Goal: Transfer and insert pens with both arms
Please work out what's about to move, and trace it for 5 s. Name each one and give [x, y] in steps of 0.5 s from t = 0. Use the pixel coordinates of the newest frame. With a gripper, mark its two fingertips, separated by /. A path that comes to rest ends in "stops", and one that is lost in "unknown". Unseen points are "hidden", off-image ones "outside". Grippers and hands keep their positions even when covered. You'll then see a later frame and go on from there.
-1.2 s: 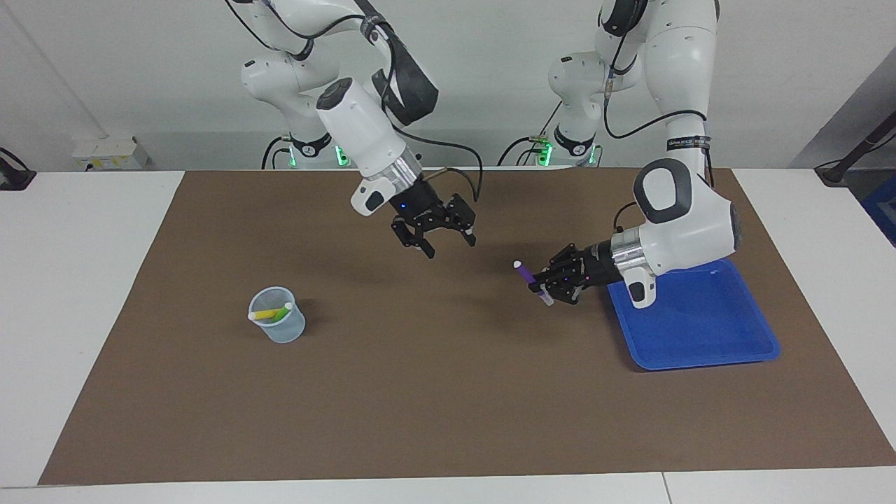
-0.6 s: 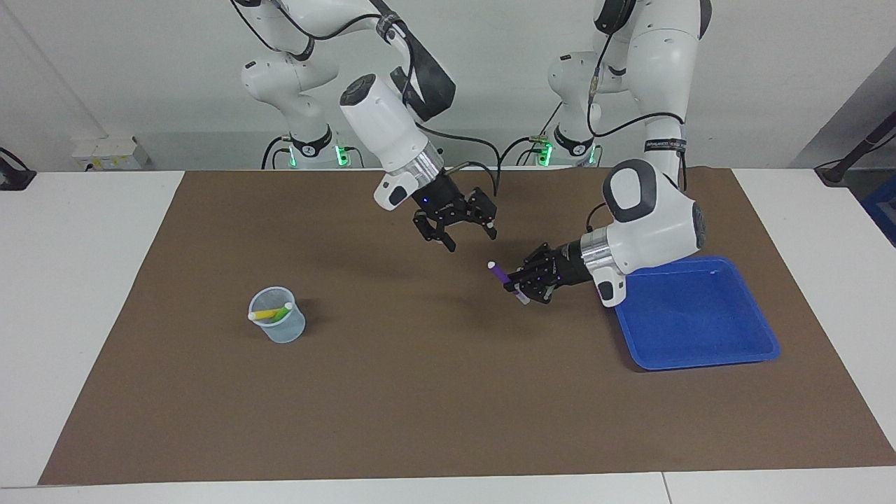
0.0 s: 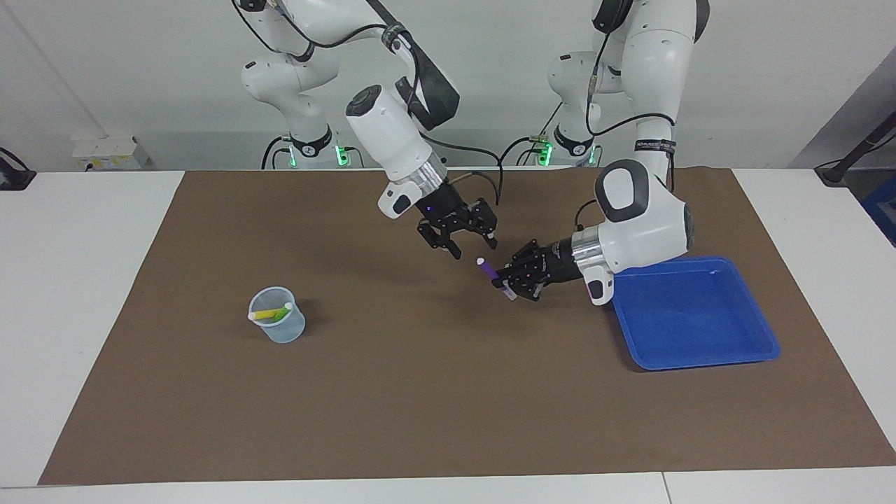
purple pen: [496, 279] [488, 273] [484, 272] [484, 272] [484, 272] [471, 278] [434, 286] [342, 298] [281, 295] [257, 297] [263, 304]
robot's left gripper: [492, 284]/[493, 277] [488, 280]/[488, 274] [482, 277]/[483, 271] [483, 277]/[484, 271] [483, 278]/[484, 272] [476, 280]/[481, 261] [510, 289]/[525, 263] [538, 288]/[565, 272] [570, 288]/[611, 285] [599, 290]/[642, 291] [610, 289]/[653, 289]
robot's right gripper: [464, 257]/[492, 250] [466, 260]/[487, 254] [468, 261]/[488, 255] [470, 264]/[481, 261] [472, 264]/[479, 262] [459, 270]/[467, 268] [410, 281]/[418, 279] [316, 294]/[324, 291] [246, 287]/[255, 284] [243, 290]/[252, 288] [248, 298]/[256, 295]

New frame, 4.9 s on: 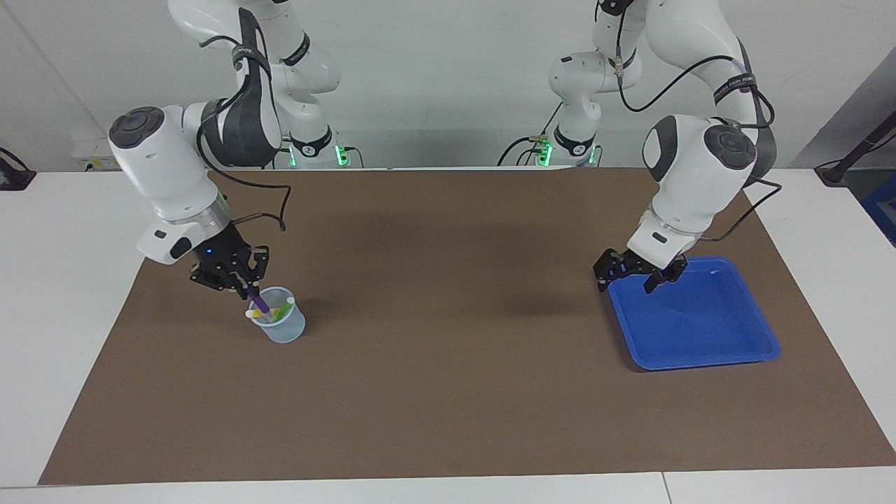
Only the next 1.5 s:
purple pen: [260, 302] [274, 313] [282, 315] [283, 315]
robot's left gripper: [604, 289]/[646, 290] [641, 269]/[684, 266] [663, 219]/[709, 215] [676, 210]/[721, 205]
robot's right gripper: [247, 296]/[256, 294] [237, 300]/[268, 292] [224, 282]/[272, 270] [216, 222]/[265, 210]

